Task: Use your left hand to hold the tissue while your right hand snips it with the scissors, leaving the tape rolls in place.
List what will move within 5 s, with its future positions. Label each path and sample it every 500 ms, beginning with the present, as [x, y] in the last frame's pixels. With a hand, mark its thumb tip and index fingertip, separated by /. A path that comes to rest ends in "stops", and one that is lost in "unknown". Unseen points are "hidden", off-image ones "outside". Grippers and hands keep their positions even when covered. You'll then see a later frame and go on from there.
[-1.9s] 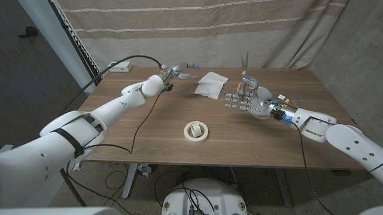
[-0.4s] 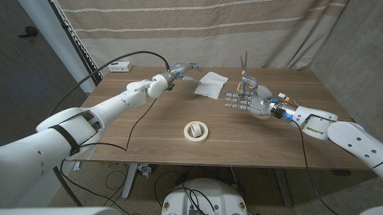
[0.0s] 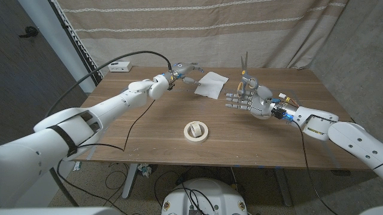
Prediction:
left hand: [200, 84]/[203, 72] [200, 86]/[204, 73] [200, 87]/[205, 75] [202, 89]/[206, 77] [202, 91]/[208, 79] [203, 93]/[209, 81] [204, 95]/[210, 84] [205, 96]/[212, 86] [206, 97]/[212, 87] [208, 98]/[213, 87] [209, 98]/[213, 88]

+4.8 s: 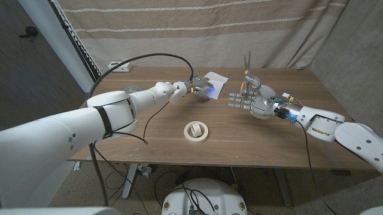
white tissue: [209, 89] [209, 89] [209, 89] [210, 90] [211, 90] [211, 91] [211, 92] [210, 92] [206, 90] [205, 85] [204, 80]
left hand: [209, 98]/[213, 88] [210, 98]/[213, 89] [211, 98]/[213, 90] [212, 98]/[214, 92] [213, 99]/[214, 93] [213, 99]/[214, 94] [211, 100]/[214, 95] [210, 98]/[212, 94] [211, 94]/[209, 91] [211, 88]/[207, 85] [210, 83]/[205, 80]

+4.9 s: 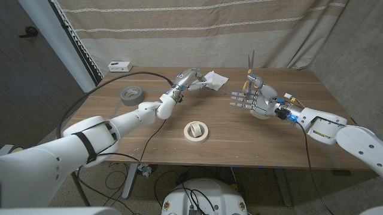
white tissue: [205, 81] [204, 78] [203, 76] [202, 73] [201, 71] [203, 69] [204, 69] [205, 69] [206, 70] stops
grey and orange scissors: [251, 76] [250, 77] [250, 79] [249, 81] [250, 84] [252, 85] [254, 85] [255, 86] stops
left hand: [210, 83]/[206, 81] [208, 81]/[204, 78] [205, 79]/[202, 76] [203, 76]/[200, 73] [202, 73]/[199, 70] [204, 71]/[201, 68] [204, 72]/[202, 69] [205, 74]/[203, 71] [206, 75]/[204, 72] stops
right hand: [251, 78]/[247, 86] [251, 80]/[246, 88] [250, 81]/[246, 89] [250, 83]/[245, 91] [250, 86]/[247, 93] [253, 87]/[250, 94] [254, 87]/[252, 94] [256, 88]/[254, 95] [257, 89]/[256, 96] stops

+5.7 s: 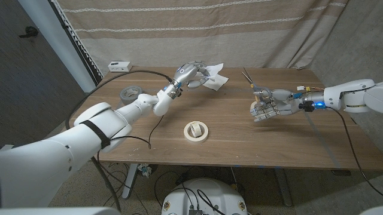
white tissue: [211, 72] [212, 71] [213, 71] [214, 70] [216, 71] [218, 72] [219, 72] [219, 72] [221, 73] [223, 75] [225, 77]
grey and orange scissors: [255, 89] [253, 89] [251, 89] [250, 90] [247, 90] [246, 91] stops
left hand: [208, 78]/[208, 74] [209, 77]/[209, 73] [210, 76]/[210, 73] [211, 76]/[211, 72] [213, 77]/[212, 73] [214, 78]/[214, 73] [215, 78]/[215, 74] [215, 78]/[215, 74] [216, 78]/[216, 75] [217, 81]/[218, 77] [219, 83]/[219, 79]
right hand: [257, 92]/[257, 99] [255, 92]/[255, 100] [254, 93]/[254, 100] [253, 93]/[252, 100] [250, 94]/[250, 101] stops

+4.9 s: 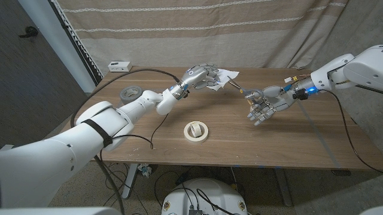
white tissue: [224, 77] [225, 78] [226, 79] [228, 81] [228, 82] [229, 82] [229, 83] stops
left hand: [218, 82]/[219, 79] [219, 83]/[220, 79] [220, 84]/[221, 81] [220, 86]/[222, 82] [220, 86]/[222, 83] [221, 87]/[222, 83] [221, 88]/[223, 84] [221, 89]/[223, 85] [221, 89]/[223, 86] stops

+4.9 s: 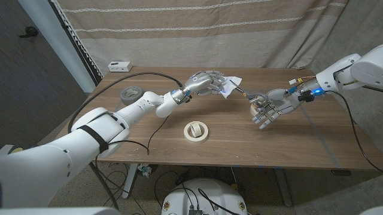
right hand: [252, 99]/[254, 107] [252, 100]/[255, 107] [252, 100]/[255, 107] [253, 100]/[256, 107] [253, 100]/[257, 107] [254, 99]/[258, 107] [254, 99]/[259, 106] [254, 99]/[260, 106] [256, 95]/[262, 103] stops

